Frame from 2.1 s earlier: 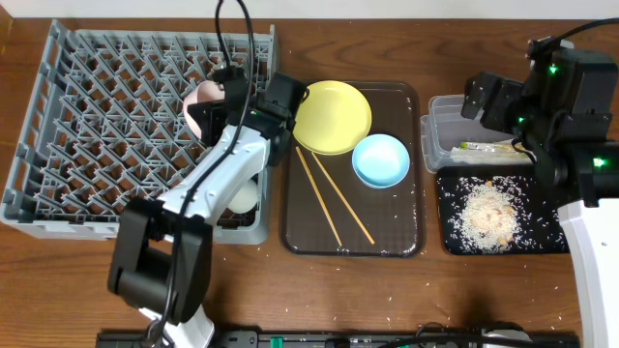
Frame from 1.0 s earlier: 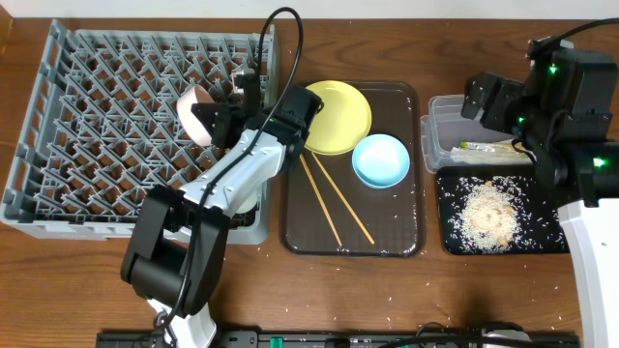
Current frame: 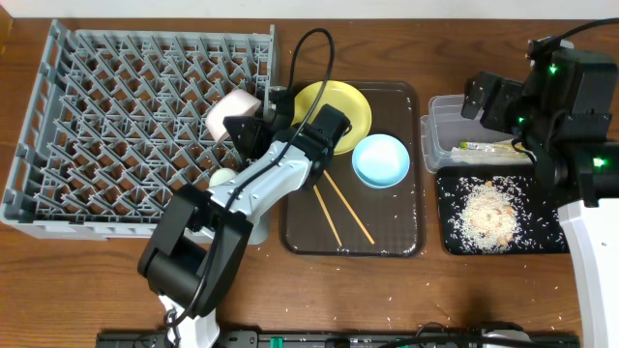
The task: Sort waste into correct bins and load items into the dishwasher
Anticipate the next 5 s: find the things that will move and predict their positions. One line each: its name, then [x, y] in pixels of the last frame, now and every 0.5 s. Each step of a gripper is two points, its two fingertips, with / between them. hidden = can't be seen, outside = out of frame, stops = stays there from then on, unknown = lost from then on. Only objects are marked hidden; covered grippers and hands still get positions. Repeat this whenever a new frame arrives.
pink bowl: [234, 116] [239, 135] stops
light blue bowl: [380, 160] [380, 160] [380, 160] [382, 160] [384, 158] [355, 130] [280, 70] [225, 41] [205, 49] [211, 54] [215, 52]
robot's left gripper: [227, 121]/[240, 123] [260, 124]/[292, 128] [329, 141]/[361, 137] [351, 166]/[379, 158] [366, 168]/[368, 167] [358, 141]/[360, 141] [247, 70]/[249, 69] [189, 42]/[191, 42] [184, 53]/[185, 53] [194, 61]/[195, 61] [194, 48]/[195, 48]

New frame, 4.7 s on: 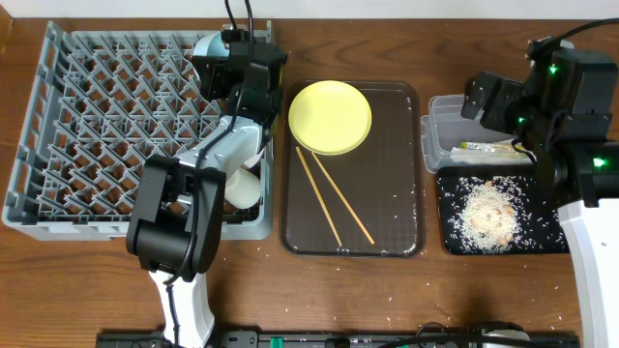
light blue bowl: [216, 55] [215, 49] [217, 51] [218, 52] [236, 57] [237, 68] [238, 79] [239, 86] stops
robot's left gripper: [195, 58]/[196, 58] [194, 49]/[195, 49] [195, 48]/[197, 49] [197, 49]/[198, 49] [216, 54]/[222, 56] [231, 66]/[243, 71] [237, 69]/[257, 76] [286, 76]/[320, 89] [331, 118]/[358, 115] [347, 142]/[373, 138] [365, 153]/[390, 150]

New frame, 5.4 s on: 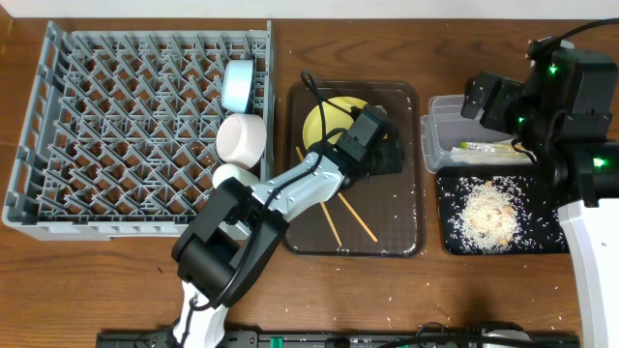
yellow plate: [343, 133] [345, 134] [346, 134] [347, 134] [349, 133] [350, 133] [360, 131] [366, 129] [371, 127] stops
robot's left gripper: [379, 156]/[404, 154] [311, 132]/[332, 124] [300, 128]/[319, 122] [301, 130]/[318, 124] [305, 133]/[321, 127] [310, 142]/[327, 135] [321, 141]/[329, 137] [328, 140]/[330, 139] [335, 115]/[336, 114] [325, 125]/[347, 117] [323, 132]/[342, 123]

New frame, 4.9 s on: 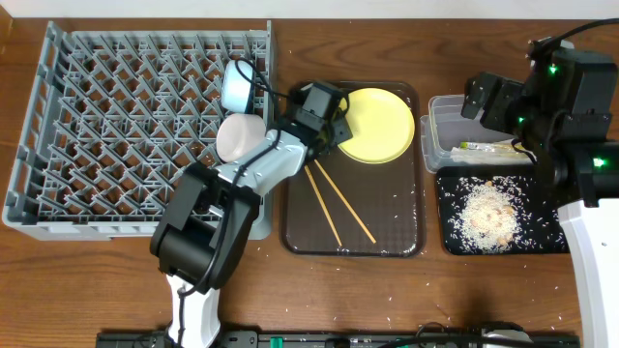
yellow plate: [373, 126] [373, 126] [373, 126] [381, 122] [386, 111] [383, 97] [338, 53] [284, 39] [230, 50] [176, 62] [165, 75]
robot's left gripper: [324, 132]/[344, 123] [325, 134]/[344, 125] [333, 134]/[352, 126] [342, 134]/[343, 133] [348, 116]/[349, 116] [347, 101]/[348, 101] [311, 77]/[311, 77] [213, 36]/[213, 35] [169, 57]/[170, 56] [128, 74]/[130, 73] [113, 78]/[115, 77]

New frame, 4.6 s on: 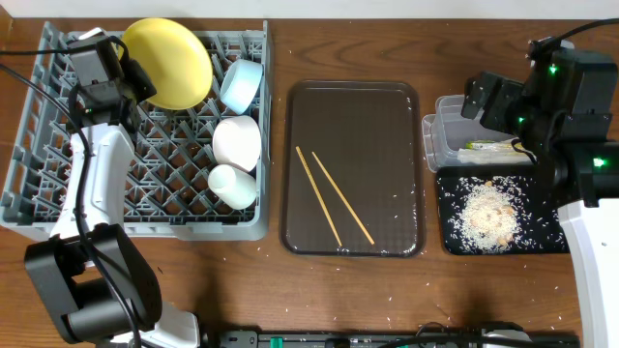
yellow plate: [165, 64] [165, 78] [162, 84] [159, 84] [157, 84] [155, 84] [152, 84] [151, 82] [152, 81] [167, 80] [184, 81]
robot's left gripper: [122, 75]/[124, 75] [118, 76]/[122, 75] [159, 69]/[166, 68] [205, 68]/[206, 68] [206, 74]/[208, 74] [201, 77]/[202, 77] [203, 87]/[205, 87] [204, 90]/[206, 90] [196, 92]/[209, 91] [197, 99]/[214, 98] [194, 88]/[213, 87]

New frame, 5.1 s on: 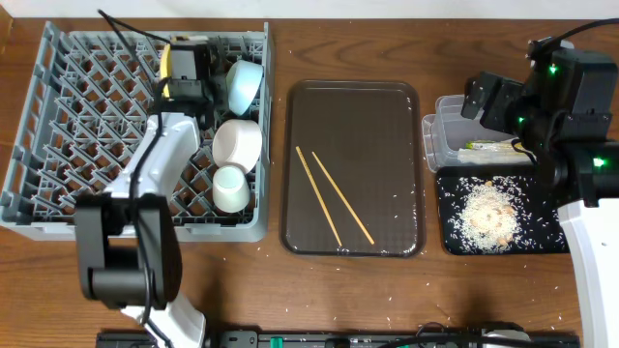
robot's left gripper: [192, 81]/[213, 80] [243, 76]/[265, 78] [310, 158]/[329, 156] [334, 193]/[351, 190] [339, 195]/[350, 193] [344, 195]/[346, 195] [360, 173]/[362, 173] [333, 168]/[349, 169] [341, 174]/[359, 178] [337, 176]/[351, 178] [340, 178]/[350, 178]

